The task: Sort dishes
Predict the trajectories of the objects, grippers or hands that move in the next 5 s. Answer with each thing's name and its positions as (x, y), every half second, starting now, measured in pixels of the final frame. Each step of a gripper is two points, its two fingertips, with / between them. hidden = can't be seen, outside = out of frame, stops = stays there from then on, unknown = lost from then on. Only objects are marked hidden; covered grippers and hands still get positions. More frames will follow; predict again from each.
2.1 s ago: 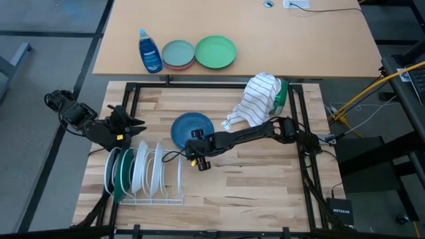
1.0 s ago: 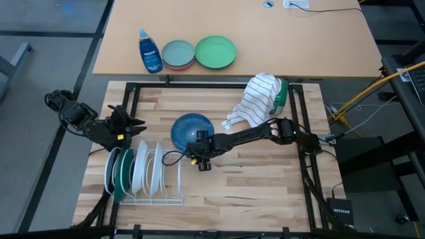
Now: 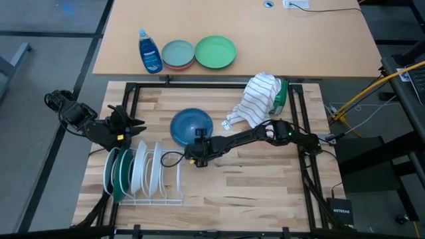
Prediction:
blue plate with white underside: (191, 127) (196, 121) (195, 123) (193, 127) (185, 133) (181, 136) stops
robot's left gripper: (145, 123)/(147, 128) (145, 123)/(147, 128) (145, 123)/(147, 128) (146, 123)/(147, 127) (156, 128)/(157, 134) (160, 130)/(161, 136) (166, 134)/(166, 140) (173, 138)/(172, 143) (176, 141)/(174, 146) (177, 142)/(175, 147) (177, 139)/(177, 139)
robot's right gripper: (197, 146)/(197, 143) (198, 140)/(198, 139) (195, 141)/(195, 140) (193, 143)/(193, 142) (187, 146)/(187, 145) stops

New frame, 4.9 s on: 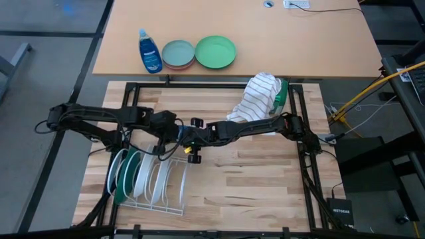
blue plate with white underside: (182, 133) (180, 133) (179, 129) (183, 109) (170, 104) (165, 118) (168, 143) (171, 163) (174, 169) (172, 174) (171, 177)
robot's left gripper: (177, 140)/(177, 140) (176, 137)/(176, 138) (176, 133)/(176, 134) (178, 114)/(178, 114) (161, 99)/(161, 100) (150, 116)/(150, 116) (161, 145)/(161, 145) (170, 157)/(170, 157) (176, 164)/(177, 164) (175, 164)/(177, 166) (175, 166)/(177, 167)
robot's right gripper: (185, 145)/(185, 144) (187, 142)/(188, 138) (196, 133)/(196, 130) (209, 121)/(210, 118) (221, 119)/(222, 116) (229, 121)/(231, 118) (234, 123)/(235, 121) stops

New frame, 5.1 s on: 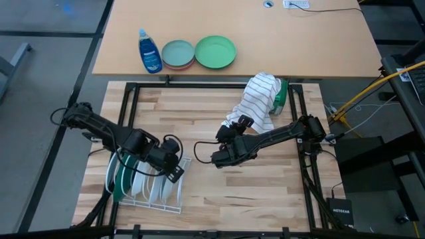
robot's left gripper: (174, 168)/(176, 170) (179, 174)/(181, 176) (177, 174)/(180, 177) (174, 174)/(178, 179) (166, 138)/(167, 144) (141, 100)/(145, 105) (156, 117)/(158, 122) (160, 121)/(163, 126) (158, 117)/(161, 122) (154, 115)/(157, 120) (154, 115)/(157, 120)
robot's right gripper: (231, 125)/(233, 122) (231, 126)/(233, 124) (231, 127)/(233, 124) (232, 129)/(233, 126) (240, 124)/(241, 121) (262, 102)/(265, 100) (243, 131)/(245, 128) (234, 139)/(234, 136) (238, 133)/(238, 130) (248, 132)/(249, 129) (258, 131)/(258, 128)

